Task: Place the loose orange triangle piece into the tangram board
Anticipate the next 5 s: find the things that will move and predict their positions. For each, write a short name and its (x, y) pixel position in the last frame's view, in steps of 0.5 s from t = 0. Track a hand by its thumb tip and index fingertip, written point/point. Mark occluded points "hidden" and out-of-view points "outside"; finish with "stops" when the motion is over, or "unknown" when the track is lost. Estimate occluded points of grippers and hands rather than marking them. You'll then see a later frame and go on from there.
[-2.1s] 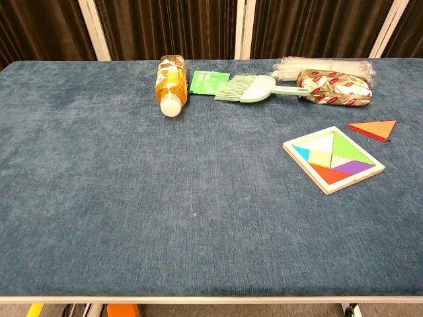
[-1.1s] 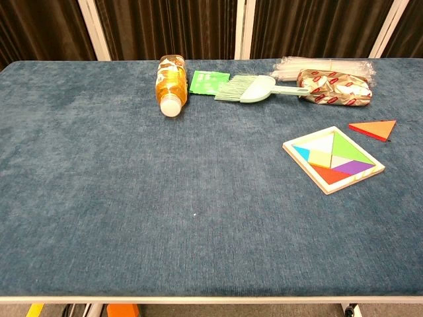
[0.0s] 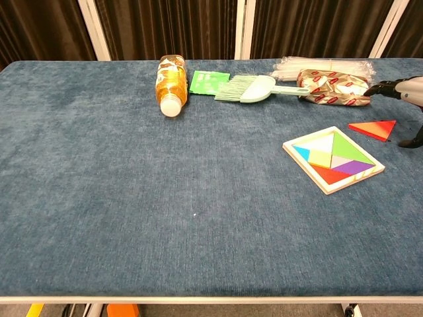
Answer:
orange triangle piece: (375, 129) (375, 129) (376, 130) (374, 128) (357, 116) (334, 128) (321, 135) (316, 138) (316, 143) (319, 141) (319, 141)
robot hand: (399, 145)/(364, 95) (391, 144)/(365, 114) (387, 144)/(367, 122) (383, 141)/(366, 120) (367, 130)/(349, 107) (345, 140)/(325, 120) (333, 148)/(312, 128) (328, 151)/(307, 130) (329, 156)/(308, 135) (332, 153)/(311, 134) (331, 154)/(311, 134)

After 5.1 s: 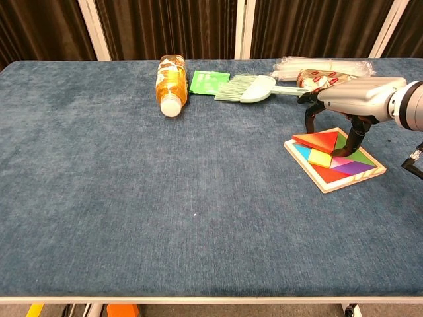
robot hand: (330, 154)/(311, 133) (334, 151)/(313, 135) (338, 144)/(303, 109) (329, 145)/(289, 102) (327, 142)/(285, 93) (332, 152)/(307, 114) (335, 163)/(319, 139) (334, 172)/(321, 152) (333, 175)/(316, 150) (332, 178)/(316, 153) (331, 183)/(316, 159)

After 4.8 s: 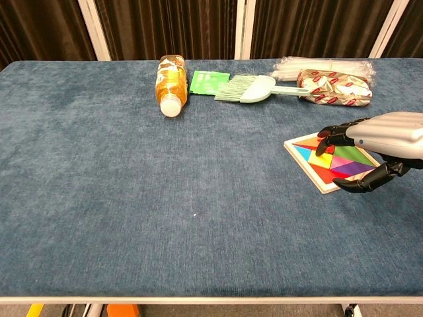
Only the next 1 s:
robot hand: (332, 180)/(317, 156) (330, 188)/(313, 163) (357, 125)/(340, 92)

